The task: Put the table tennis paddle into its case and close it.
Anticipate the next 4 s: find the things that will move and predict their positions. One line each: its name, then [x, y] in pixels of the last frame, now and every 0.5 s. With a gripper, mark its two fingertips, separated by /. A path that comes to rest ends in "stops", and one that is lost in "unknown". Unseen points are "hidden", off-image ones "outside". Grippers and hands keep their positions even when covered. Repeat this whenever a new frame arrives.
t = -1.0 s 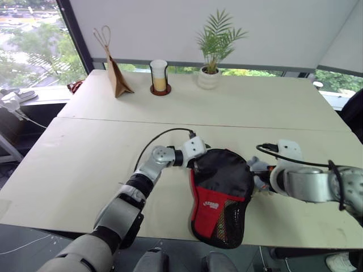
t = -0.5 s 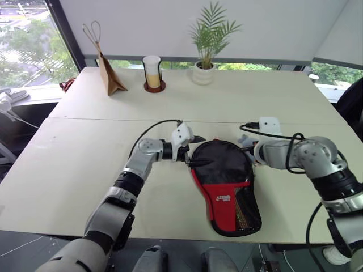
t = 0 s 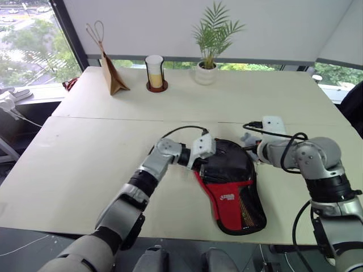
red and black paddle case: [230, 186] [234, 187] [235, 189] [237, 192] stops
grey plush zipper charm: [253, 147] [261, 159] [273, 176] [278, 186] [275, 192] [276, 211] [281, 230] [285, 236] [292, 234]
left gripper: [219, 177]/[225, 153] [226, 181]/[231, 159] [228, 182]/[233, 160] [229, 185]/[234, 162] stops
right gripper: [242, 149]/[243, 147] [252, 162]/[254, 160] [265, 183]/[266, 179] [271, 200]/[271, 195] [264, 203]/[265, 198] [265, 215]/[267, 211] [269, 234]/[271, 230] [274, 240]/[276, 237] [278, 230]/[281, 227]

